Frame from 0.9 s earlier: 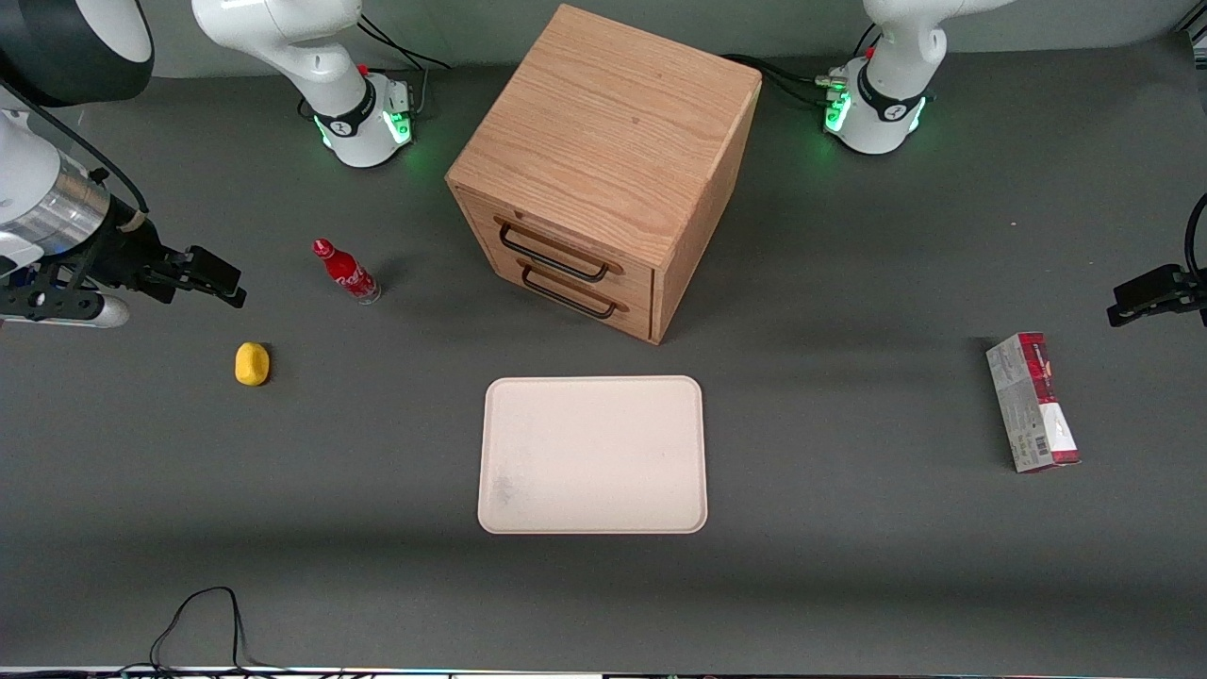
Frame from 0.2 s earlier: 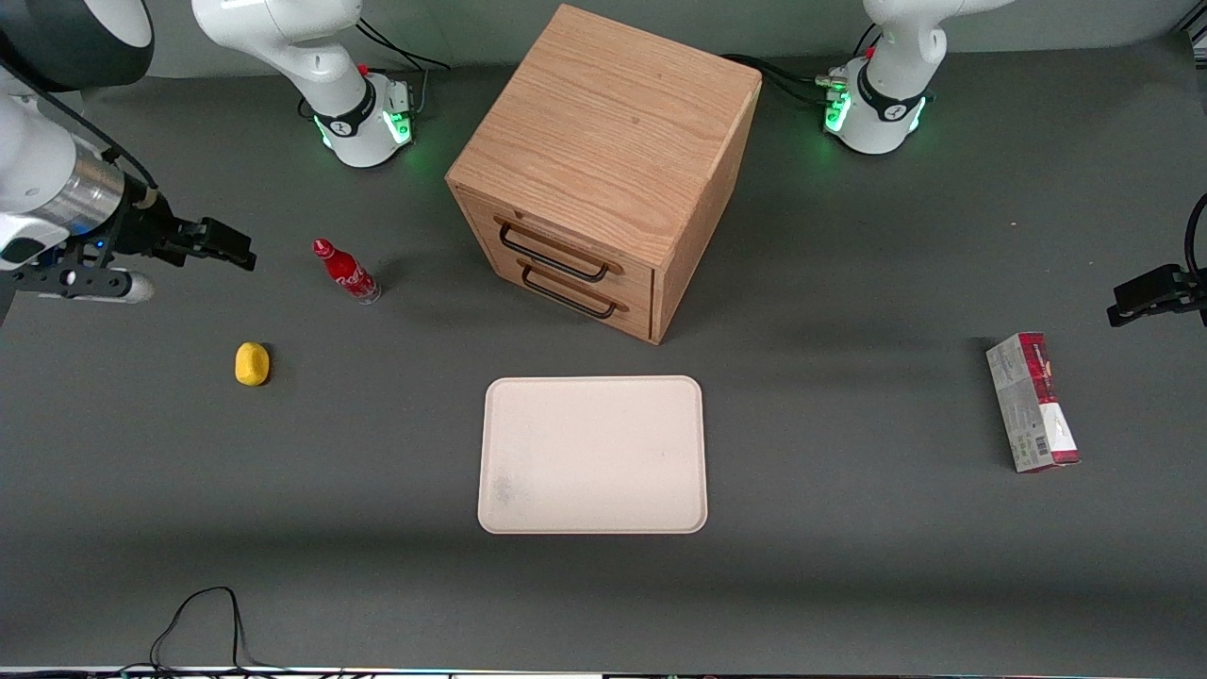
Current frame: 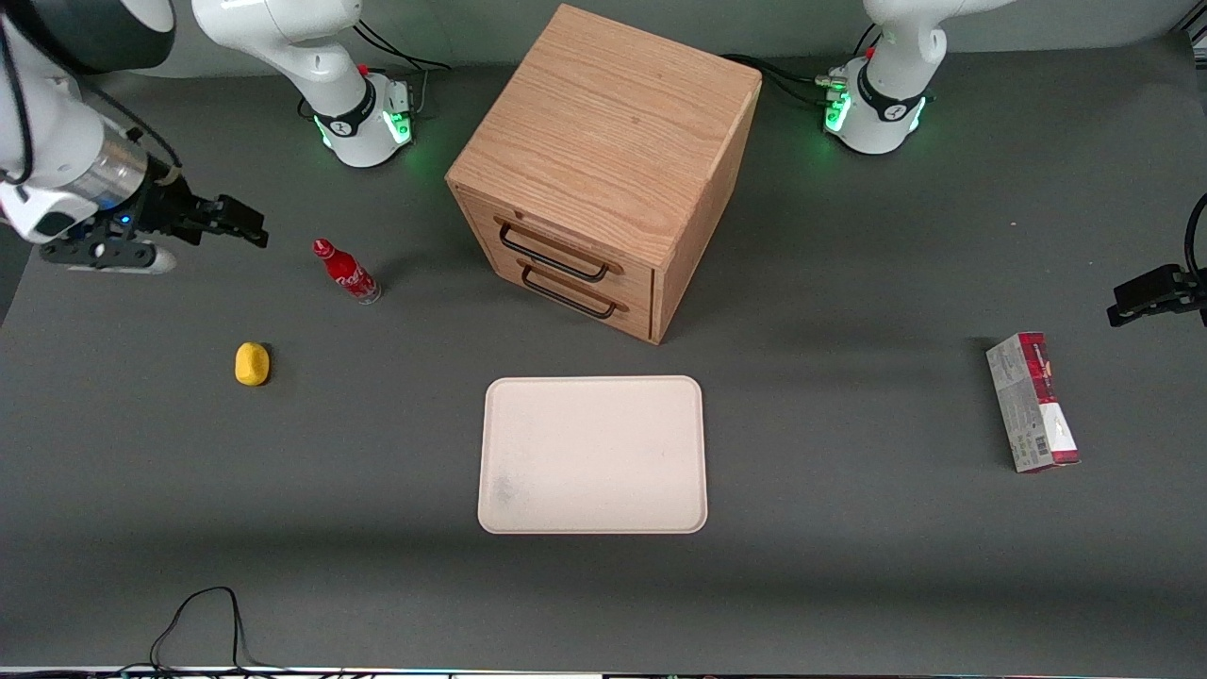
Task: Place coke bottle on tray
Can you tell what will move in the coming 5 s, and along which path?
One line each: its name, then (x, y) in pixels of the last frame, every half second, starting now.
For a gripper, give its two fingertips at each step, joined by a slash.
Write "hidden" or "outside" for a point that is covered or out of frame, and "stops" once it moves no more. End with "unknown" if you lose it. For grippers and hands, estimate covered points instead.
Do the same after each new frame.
gripper: (202, 240)/(264, 243) (263, 234)/(315, 232) (295, 256)/(343, 254) (312, 263)/(343, 262) (327, 264)/(333, 263) (326, 262)/(331, 262) (284, 260)/(325, 258) (174, 190)/(238, 184) (182, 192)/(246, 187) (277, 241)/(328, 239) (296, 250)/(345, 247)

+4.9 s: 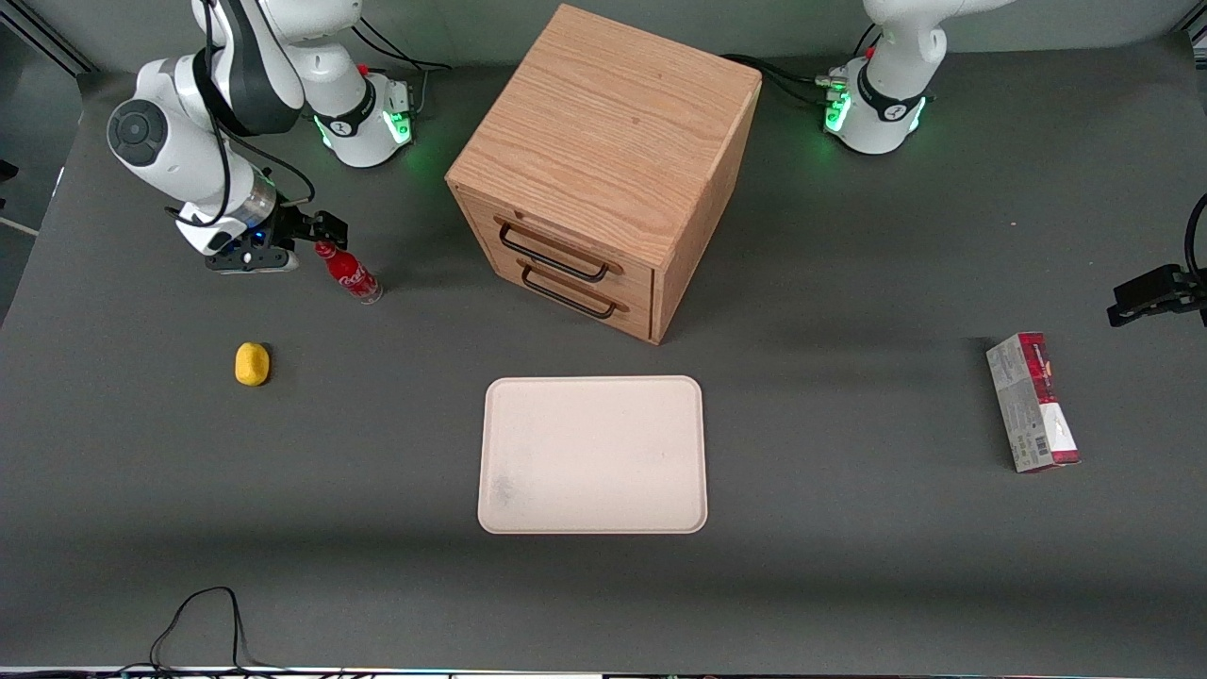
red coke bottle: (349, 272) (349, 272) (349, 274) (343, 280) (308, 295) (306, 325) (421, 414) (476, 463) (500, 485) stops
gripper: (294, 248)/(343, 246) (304, 254)/(345, 252) (320, 255)/(336, 255) (314, 259)/(330, 259) (263, 263)/(282, 262) (253, 301)/(276, 297) (386, 400)/(408, 393) (457, 470)/(476, 463) (468, 473)/(486, 467) (444, 480)/(498, 465) (381, 446)/(446, 435)

